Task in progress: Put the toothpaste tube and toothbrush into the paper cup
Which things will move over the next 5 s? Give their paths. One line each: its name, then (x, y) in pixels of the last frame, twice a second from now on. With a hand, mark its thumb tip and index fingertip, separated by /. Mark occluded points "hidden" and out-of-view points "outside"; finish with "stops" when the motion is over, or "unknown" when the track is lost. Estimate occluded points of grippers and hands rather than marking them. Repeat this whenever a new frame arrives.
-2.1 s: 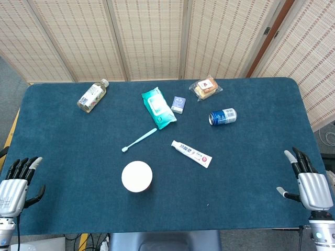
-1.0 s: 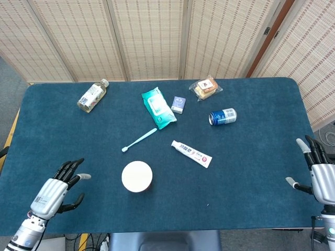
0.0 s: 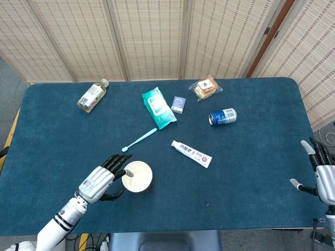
paper cup: (137, 177) (137, 177) (137, 177) (137, 177) (137, 176) (137, 177) (137, 177) (138, 176) (139, 175) (140, 173) (146, 162)
left robot hand: (124, 188)/(132, 176) (132, 187)/(142, 176) (131, 192)/(144, 177) (130, 199)/(146, 179) (130, 203)/(143, 181) (131, 199)/(137, 186) (132, 194)/(135, 187) (134, 191)/(134, 188) (136, 188)/(136, 184) (139, 185)/(136, 180) (145, 175)/(142, 172)
right robot hand: (291, 180)/(301, 141) (293, 182)/(305, 143) (293, 183)/(306, 145) (292, 184)/(305, 146) (292, 185)/(304, 147) (291, 185)/(303, 148) (290, 186)/(302, 148) (290, 186)/(302, 149) (291, 186)/(303, 149) (292, 186)/(304, 149) (293, 186)/(306, 149)

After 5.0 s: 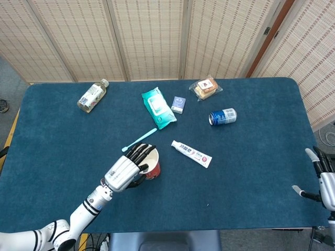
paper cup: (146, 162) (150, 156) (154, 154) (156, 155) stops
left robot hand: (145, 175)/(142, 172) (151, 169)/(148, 165) (155, 166)/(152, 163) (153, 170)/(159, 160) (146, 172)/(163, 155) (131, 170)/(145, 153) (95, 168)/(107, 149) (69, 170)/(80, 149) (51, 173)/(60, 151) (42, 176)/(50, 154) (40, 178)/(48, 155)
right robot hand: (293, 186)/(306, 149) (296, 187)/(310, 150) (297, 187)/(311, 150) (297, 187)/(312, 151) (296, 187)/(310, 150) (288, 182)/(301, 145) (263, 169)/(274, 132) (227, 155)/(232, 120) (204, 153)/(204, 118) (191, 157)/(189, 124) (187, 158)/(184, 127)

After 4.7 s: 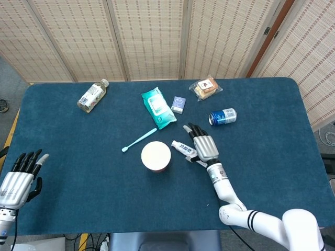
white toothpaste tube: (192, 154) (192, 154) (195, 150) (199, 145) (199, 144) (199, 144) (199, 144) (199, 144) (199, 144) (200, 143) (201, 142)
right robot hand: (186, 158)/(184, 126) (187, 159)/(183, 128) (194, 155)/(191, 125) (198, 151)/(197, 120) (192, 150)/(189, 129) (188, 150)/(185, 135) (187, 151)/(185, 139) (187, 150)/(185, 142) (187, 150)/(186, 142) (189, 148)/(188, 140) (192, 146)/(191, 137)

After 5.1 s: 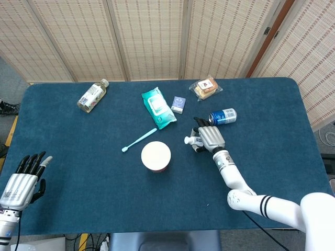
paper cup: (156, 157) (156, 157) (156, 157) (156, 157) (156, 157) (156, 157) (156, 157) (156, 157) (157, 158) (161, 162) (159, 162)
white toothpaste tube: (202, 141) (203, 138) (202, 136) (197, 132) (188, 129) (175, 130) (165, 134) (163, 144) (165, 151) (167, 157) (166, 157)
right robot hand: (193, 145)/(192, 136) (198, 142)/(197, 132) (199, 140)/(198, 129) (197, 136)/(195, 124) (188, 132)/(185, 120) (176, 133)/(173, 120) (167, 138)/(163, 125) (165, 148)/(160, 135) (166, 155)/(162, 143) (169, 160)/(164, 148) (168, 160)/(163, 148)

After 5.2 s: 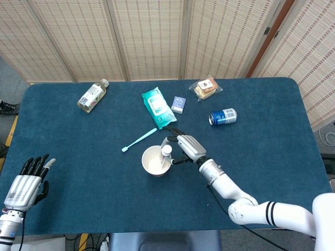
white toothpaste tube: (164, 156) (163, 157) (163, 158) (163, 158) (163, 158) (162, 158) (160, 157) (157, 158) (155, 161) (157, 162) (162, 162)
right robot hand: (166, 158)/(162, 146) (164, 159)/(160, 147) (165, 161)/(161, 149) (165, 161)/(161, 149) (165, 161)/(161, 149) (164, 161)/(160, 148) (161, 161)/(157, 148) (159, 162)/(156, 149) (157, 164)/(156, 151) (160, 165)/(158, 152) (163, 165)/(160, 153)

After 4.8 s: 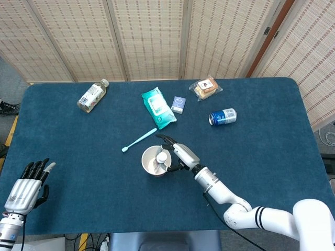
left robot hand: (47, 185)/(55, 163) (49, 185)/(58, 163) (50, 185)/(59, 163) (51, 184)/(59, 163) (52, 183)/(60, 162) (51, 181)/(60, 160) (55, 174)/(63, 152) (65, 169)/(70, 144) (80, 170)/(80, 136) (90, 163)/(91, 129) (98, 157)/(100, 124)
right robot hand: (161, 165)/(158, 152) (165, 166)/(162, 154) (165, 167)/(159, 147) (165, 166)/(158, 145) (168, 165)/(160, 142) (175, 157)/(167, 132) (201, 149)/(194, 123) (225, 147)/(219, 121) (245, 149)/(240, 124) (256, 149)/(253, 122) (263, 145)/(260, 118)

